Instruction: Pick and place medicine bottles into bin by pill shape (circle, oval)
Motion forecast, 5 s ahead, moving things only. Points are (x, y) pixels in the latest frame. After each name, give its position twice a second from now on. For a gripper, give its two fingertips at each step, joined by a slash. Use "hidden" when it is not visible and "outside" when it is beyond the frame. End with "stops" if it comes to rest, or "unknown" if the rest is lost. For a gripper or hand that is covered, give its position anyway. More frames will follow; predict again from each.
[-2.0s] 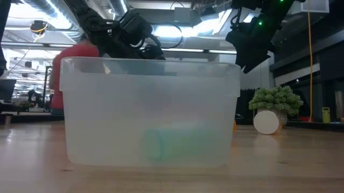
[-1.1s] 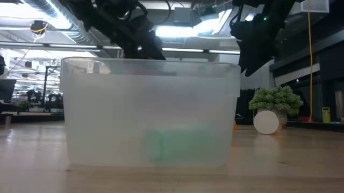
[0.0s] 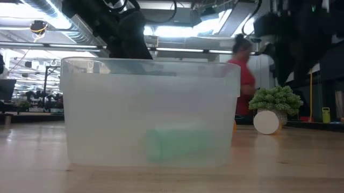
orange pill bottle with white cap: (268, 122) (267, 122) (252, 116) (220, 95) (176, 64) hidden hidden hidden hidden hidden hidden
robot's right gripper: (297, 83)/(282, 84) (286, 121)/(269, 114) (275, 139)/(261, 131) (224, 95)/(224, 91) (174, 73)/(179, 76) (171, 93)/(177, 96) (170, 91)/(177, 95) (188, 69)/(194, 78) (199, 87)/(209, 95) (192, 114)/(206, 119) (210, 128)/(220, 128)

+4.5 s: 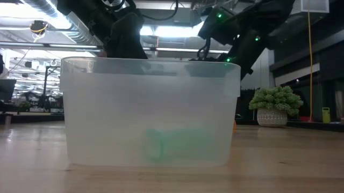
orange pill bottle: (224, 125) (224, 125) (224, 125) (224, 125) (224, 125) (224, 125) (224, 125) (224, 125) (224, 125) (224, 125) (232, 125)
robot's right gripper: (192, 114)/(206, 119) (210, 128)/(220, 128) (211, 115)/(220, 114) (173, 82)/(180, 84) (169, 95)/(177, 98) (170, 92)/(177, 95) (198, 74)/(206, 80) (219, 72)/(229, 80) (227, 98)/(240, 107) (215, 111)/(229, 118) (220, 128)/(232, 129)

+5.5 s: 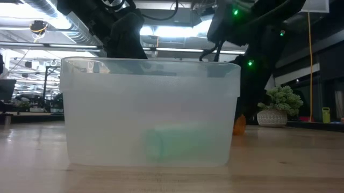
robot's right gripper: (219, 133)/(230, 132) (212, 121)/(221, 119) (188, 84)/(195, 84) (170, 85)/(177, 87) (168, 89)/(175, 91) (167, 88)/(175, 91) (167, 87)/(175, 90) (166, 85)/(174, 88) (174, 74)/(182, 77) (195, 76)/(200, 79) (208, 76)/(209, 78)

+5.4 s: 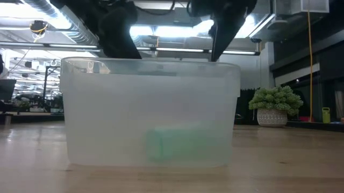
robot's left gripper: (139, 66)/(142, 62) (130, 47)/(130, 40) (125, 33)/(126, 21) (102, 46)/(99, 33) (95, 32)/(85, 15) (85, 12)/outside (86, 18)/outside (86, 25)/(64, 5) (86, 26)/(65, 7) (86, 29)/(65, 10) (86, 29)/(65, 10)
robot's right gripper: (217, 59)/(214, 64) (242, 42)/(239, 51) (257, 27)/(248, 43) (262, 39)/(252, 53) (262, 42)/(253, 55) (253, 48)/(246, 59) (245, 55)/(242, 64) (248, 66)/(246, 73) (258, 57)/(255, 65) (266, 55)/(261, 63) (277, 46)/(266, 54)

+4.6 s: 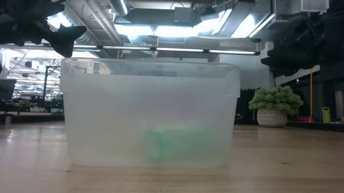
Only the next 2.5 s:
robot's right gripper: (267, 54)/(261, 62) (276, 46)/(266, 53) stops

